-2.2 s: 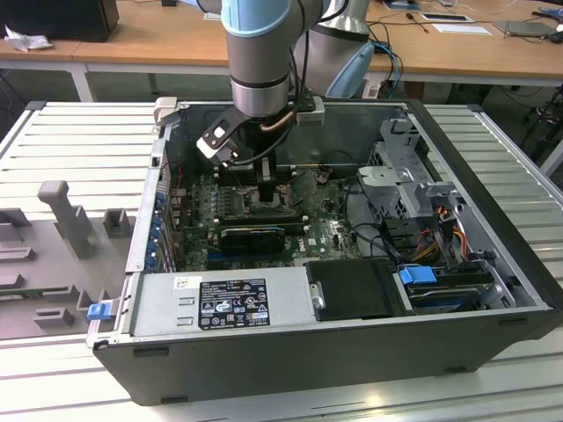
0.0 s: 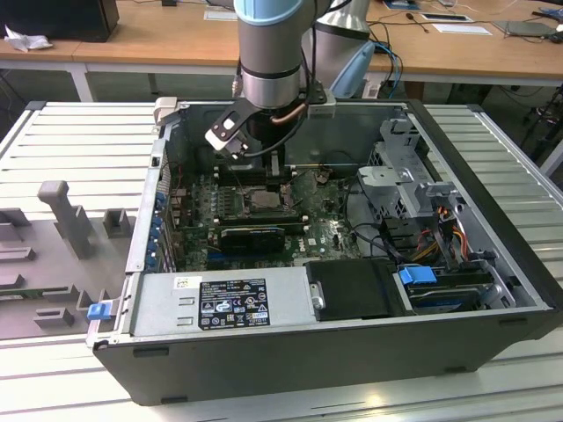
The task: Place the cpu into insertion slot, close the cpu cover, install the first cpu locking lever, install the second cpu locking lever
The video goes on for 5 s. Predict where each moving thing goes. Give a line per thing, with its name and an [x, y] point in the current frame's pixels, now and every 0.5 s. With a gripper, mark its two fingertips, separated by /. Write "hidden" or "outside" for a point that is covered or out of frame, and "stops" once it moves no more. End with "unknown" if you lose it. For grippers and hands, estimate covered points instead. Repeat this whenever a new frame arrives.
gripper: [273, 191]/[273, 191] [274, 189]/[273, 189] [274, 187]/[274, 187] [274, 186]/[274, 185] [274, 181]/[274, 180] [278, 179]/[278, 179] [282, 179]/[282, 179] [282, 178]/[282, 178] stops

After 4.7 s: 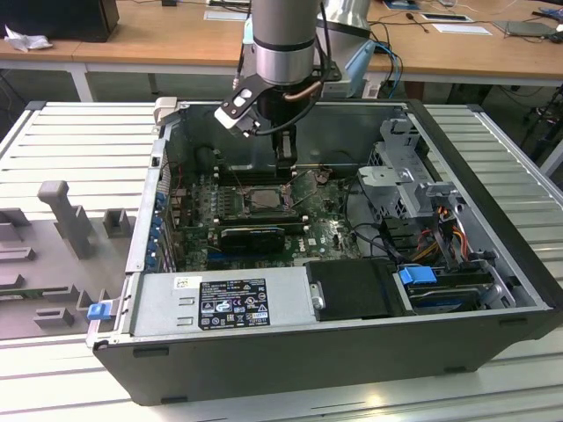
gripper: [283, 177]/[283, 177] [288, 176]/[288, 176] [295, 176]/[295, 176] [304, 176]/[304, 176] [311, 177]/[311, 177] [322, 177]/[322, 177] [327, 179]/[327, 179] [322, 182]/[322, 182] [318, 182]/[318, 182] [314, 182]/[314, 182] [312, 182]/[312, 182]

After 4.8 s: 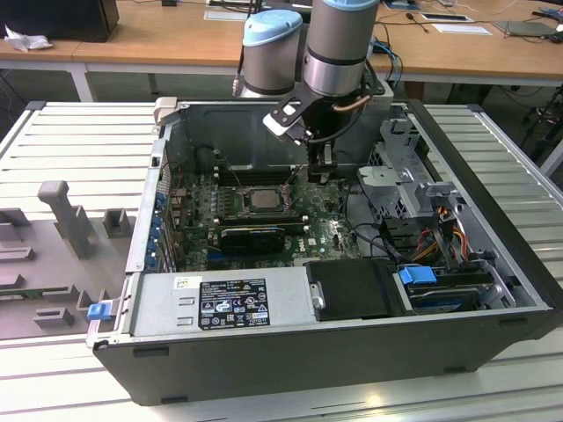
metal CPU socket cover: [295, 185] [294, 184] [293, 184] [292, 184] [291, 184] [291, 184] [290, 184] [289, 183] [287, 183] [285, 183] [279, 187]
gripper: [313, 182]/[313, 182] [311, 182]/[311, 182] [310, 182]/[310, 182] [309, 182]/[309, 182] [309, 182]/[309, 182] [308, 182]/[308, 182] [307, 182]/[307, 182] [306, 182]/[306, 182] [303, 183]/[303, 182] [298, 183]/[298, 182] [288, 183]/[288, 183]

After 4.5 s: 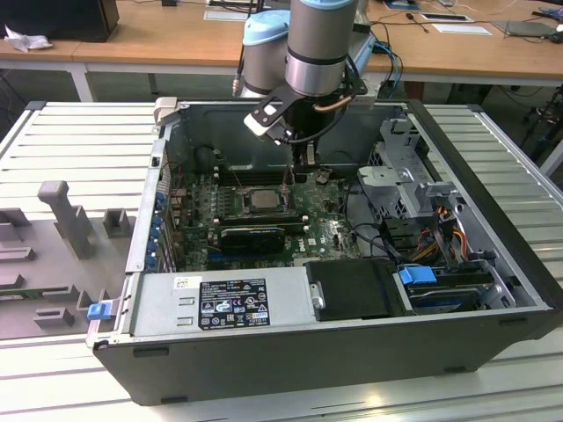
metal CPU socket cover: [285, 183] [279, 187] [273, 192] [268, 196] stops
gripper: [298, 183]/[298, 182] [288, 183]/[288, 183] [284, 186]/[284, 186] [280, 190]/[280, 190] [269, 191]/[269, 191] [264, 191]/[264, 191] [262, 191]/[262, 191] [262, 187]/[262, 187] [263, 183]/[263, 183] [263, 181]/[263, 181] [263, 178]/[263, 178]

